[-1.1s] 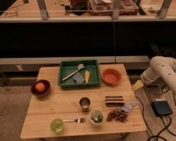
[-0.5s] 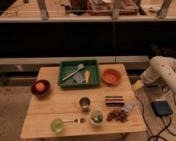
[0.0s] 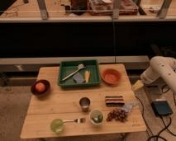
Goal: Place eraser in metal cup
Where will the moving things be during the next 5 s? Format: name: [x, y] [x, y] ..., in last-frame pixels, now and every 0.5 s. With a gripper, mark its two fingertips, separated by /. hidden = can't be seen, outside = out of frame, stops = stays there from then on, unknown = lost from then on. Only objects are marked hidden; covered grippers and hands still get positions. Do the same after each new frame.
robot's right gripper: [133, 88]/[144, 80] [133, 88]/[144, 80] [133, 88]/[144, 80] [133, 89]/[143, 80] [129, 101]/[134, 85] [128, 105]/[130, 87] [121, 105]/[121, 87] [119, 106]/[117, 90] [117, 104]/[116, 92] [115, 103]/[114, 94] [115, 99]/[114, 95]

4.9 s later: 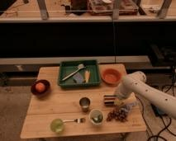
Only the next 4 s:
striped rectangular eraser: [113, 101] [105, 99] [97, 97] [89, 96] [85, 99] [85, 100] [85, 100] [86, 101] [86, 101]
robot's right gripper: [114, 101]/[114, 96] [114, 94]/[113, 90] [101, 90]/[99, 86] [91, 95]/[89, 91] [86, 98]/[85, 93] [86, 99]/[85, 95] [88, 103]/[83, 91] [90, 106]/[83, 88] [92, 108]/[84, 90]

